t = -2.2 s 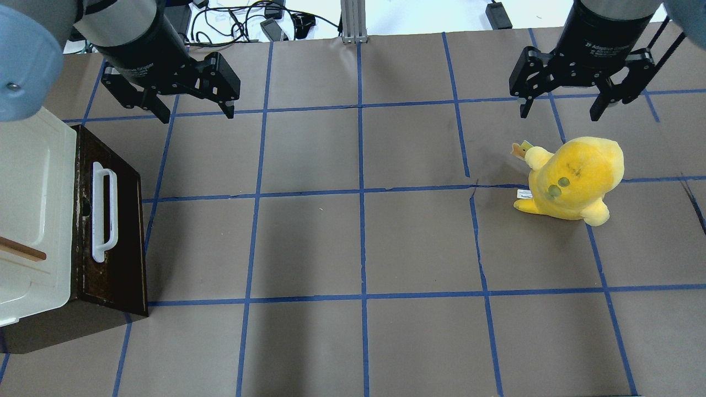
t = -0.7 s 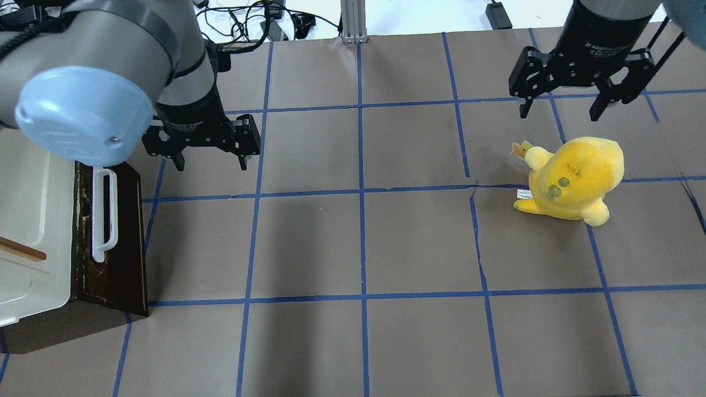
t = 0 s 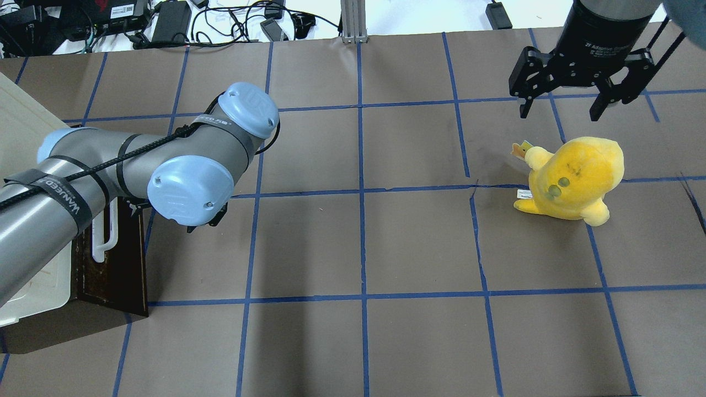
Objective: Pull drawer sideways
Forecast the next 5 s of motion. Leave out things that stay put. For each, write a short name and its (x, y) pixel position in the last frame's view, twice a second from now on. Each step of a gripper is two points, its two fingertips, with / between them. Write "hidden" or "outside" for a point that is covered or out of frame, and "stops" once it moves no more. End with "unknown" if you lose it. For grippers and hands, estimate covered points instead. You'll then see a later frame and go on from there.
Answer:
brown wooden drawer with white handle: (62, 218) (62, 218) (62, 218) (62, 218) (62, 218) (62, 218) (63, 218) (71, 217) (82, 216) (90, 215) (96, 214)
robot's left gripper: (137, 216)/(187, 228) (101, 209)/(147, 228) (100, 206)/(136, 225) (97, 205)/(126, 224) (100, 210)/(119, 223) (103, 213)/(113, 220) (105, 212)/(114, 218) (114, 209)/(123, 216) (126, 206)/(134, 213) (137, 205)/(145, 212) (146, 204)/(154, 211)

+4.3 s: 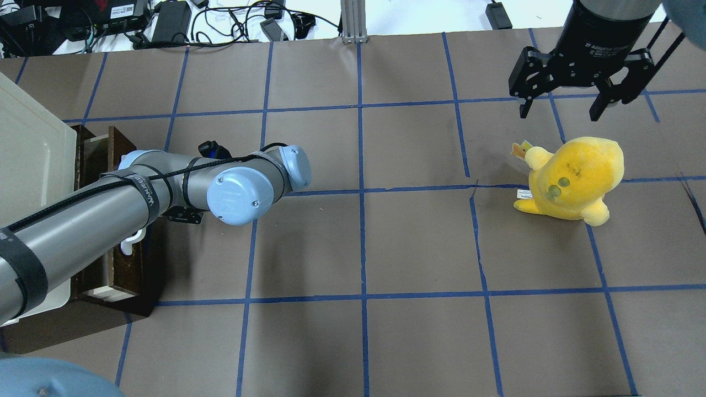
brown wooden drawer with white handle: (87, 215) (93, 215) (100, 214) (104, 212) (107, 211) (111, 212) (115, 213) (120, 213) stops
robot's left gripper: (132, 205)/(140, 212) (142, 204)/(150, 211) (150, 204)/(157, 211) (150, 199)/(158, 206) (152, 195)/(160, 202) (157, 198)/(165, 205) (163, 198)/(170, 205) (167, 198)/(174, 205) (162, 185)/(186, 209) (180, 166)/(224, 191) (185, 159)/(244, 167)

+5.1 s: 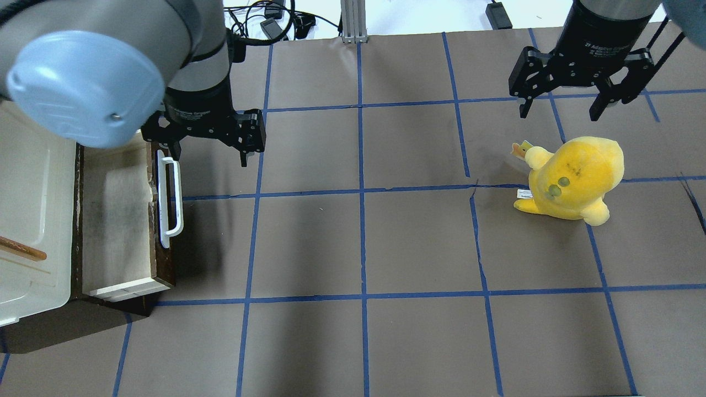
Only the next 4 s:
robot's left gripper: (181, 158)/(242, 163) (151, 158)/(216, 152) (137, 152)/(202, 141) stops

